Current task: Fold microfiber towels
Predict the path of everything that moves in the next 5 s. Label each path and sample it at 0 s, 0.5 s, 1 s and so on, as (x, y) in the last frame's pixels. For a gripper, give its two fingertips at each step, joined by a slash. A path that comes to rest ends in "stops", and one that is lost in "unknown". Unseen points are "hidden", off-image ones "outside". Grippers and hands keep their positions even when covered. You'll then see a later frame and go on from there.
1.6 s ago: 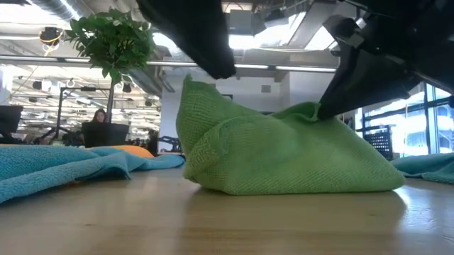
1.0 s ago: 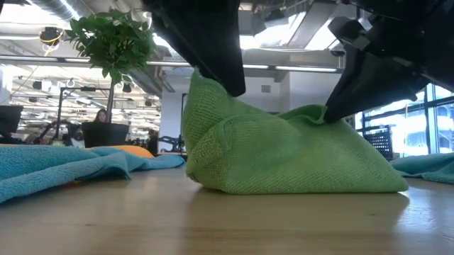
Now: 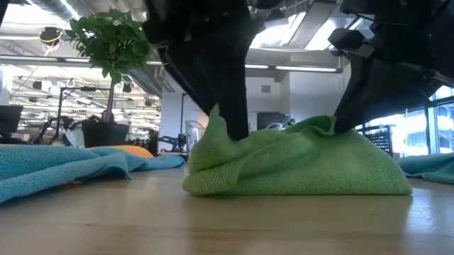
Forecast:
green microfiber towel: (298, 160) (298, 160) (298, 160) (298, 162) (298, 163) (295, 159) (304, 136) (318, 127) (322, 140) (320, 157) (318, 175)
robot's left gripper: (233, 132)/(243, 137) (245, 129)/(258, 134) (247, 124)/(271, 129) (243, 154)/(270, 167) (230, 162)/(250, 177) (225, 141)/(228, 143) (216, 136)/(216, 136) (275, 6)/(275, 6) (238, 118)/(238, 118) (220, 139)/(220, 140) (216, 148)/(218, 157)
robot's right gripper: (336, 129)/(335, 129) (336, 129)/(335, 129) (336, 130)/(335, 129) (339, 132)/(338, 131) (343, 134)/(343, 133) (359, 142)/(357, 141) (408, 98)/(406, 97) outside (371, 134)/(370, 133) (341, 146)/(340, 145) (343, 165)/(340, 161)

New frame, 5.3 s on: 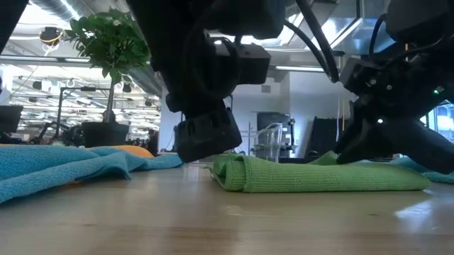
green microfiber towel: (318, 175) (318, 175) (318, 175) (318, 175) (318, 175) (318, 175) (318, 175) (318, 176) (292, 172) (270, 159) (250, 143)
robot's left gripper: (217, 142)/(220, 151) (230, 113)/(233, 122) (248, 61)/(252, 67) (242, 37)/(248, 40) (241, 33)/(248, 36) (240, 35)/(248, 36) (239, 36)/(247, 38) (239, 37)/(246, 38) (231, 28)/(238, 28) outside outside
robot's right gripper: (339, 162)/(335, 152) (341, 144)/(335, 132) (403, 83)/(367, 89) (388, 152)/(346, 135) (361, 211)/(327, 183) (355, 212)/(327, 186) (339, 209)/(319, 191) (339, 210)/(323, 198) (298, 190)/(297, 190) (252, 137)/(252, 137) (232, 102)/(232, 102)

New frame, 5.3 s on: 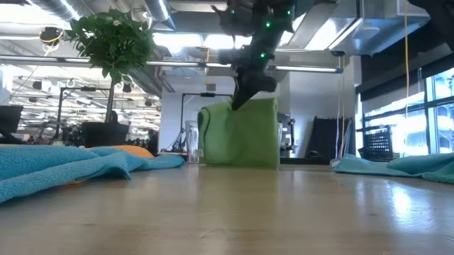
green microfiber towel: (238, 134) (235, 124) (232, 121) (233, 138) (242, 146) (244, 141) (247, 147) (247, 147) (247, 148) (245, 152) (245, 153)
clear plastic bin: (233, 144) (233, 144) (233, 144) (233, 144) (234, 143) (238, 138) (244, 143) stops
robot's left gripper: outside outside outside (236, 34)/(245, 35) (243, 50)/(251, 53) (244, 51)/(252, 54) (240, 41)/(249, 42) (244, 43)/(251, 46) (253, 57)/(259, 63) (248, 60)/(254, 67) (237, 67)/(241, 74)
robot's right gripper: (234, 109)/(234, 109) (230, 98)/(230, 98) (237, 114)/(237, 114) (240, 141)/(240, 141) (242, 141)/(242, 140) (245, 138)/(245, 135) (242, 123)/(242, 121) (252, 115)/(250, 114) (245, 136)/(245, 134) (242, 149)/(240, 147) (241, 119)/(241, 119)

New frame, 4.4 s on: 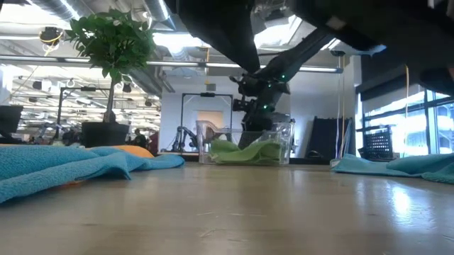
robot's left gripper: (250, 63)/(256, 69) (236, 66)/(240, 74) (211, 57)/(213, 64) (186, 47)/(187, 50) (180, 94)/(180, 95) (153, 120)/(154, 120) (123, 129)/(129, 131) (98, 151)/(105, 154) (96, 154)/(104, 157) (62, 140)/(68, 145) (105, 134)/(110, 137)
robot's right gripper: (241, 148)/(240, 147) (241, 125)/(241, 124) (251, 121)/(249, 123) (235, 101)/(235, 109) (261, 109)/(262, 116) (317, 101)/(309, 111) (361, 106)/(340, 113) (359, 98)/(342, 112) (384, 116)/(361, 127) (387, 122)/(364, 131) (387, 121)/(364, 131)

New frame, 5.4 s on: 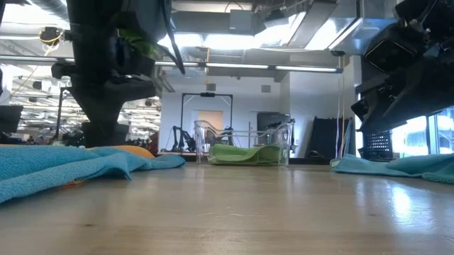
blue microfiber towel: (67, 167) (67, 167) (67, 167) (67, 167) (67, 167) (67, 167) (67, 167) (67, 167) (67, 167) (92, 149) (160, 145)
robot's left gripper: (104, 133)/(110, 136) (119, 126)/(123, 130) (121, 126)/(122, 131) (102, 133)/(96, 138) (105, 136)/(98, 138) (109, 142)/(102, 143) (100, 150)/(93, 150) (104, 157)/(97, 158) (98, 156)/(98, 156) (144, 85)/(144, 85) outside
robot's right gripper: (386, 121)/(364, 131) (387, 121)/(364, 131) (387, 123)/(365, 133) (401, 119)/(375, 131) (419, 121)/(386, 131) (428, 125)/(392, 134) (431, 129)/(393, 137) (430, 129)/(393, 138) (432, 133)/(395, 141) (432, 133)/(395, 141) (452, 106)/(409, 121)

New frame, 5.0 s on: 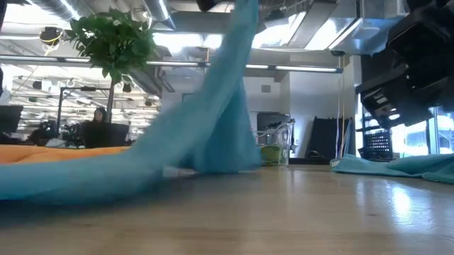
blue microfiber towel: (160, 145) (199, 170) (238, 193) (232, 195) (227, 197) (223, 198) (223, 198) (213, 200) (213, 200) (213, 200) (192, 200)
robot's left gripper: outside (391, 6)/(391, 6) outside (365, 15)/(368, 6) (323, 71)/(327, 69) (344, 90)/(346, 89) (343, 90)/(344, 90) (337, 96)/(338, 96) (291, 122)/(291, 123) (281, 128)/(281, 128) (246, 148)/(247, 149)
robot's right gripper: (452, 106)/(409, 121) outside/(429, 138) (385, 133)/(367, 136) (357, 127)/(344, 130) (353, 165)/(338, 165) (345, 171)/(330, 170) (341, 193)/(326, 187) (325, 187)/(321, 178) (327, 178)/(322, 170) (389, 162)/(363, 168) (368, 197)/(351, 196)

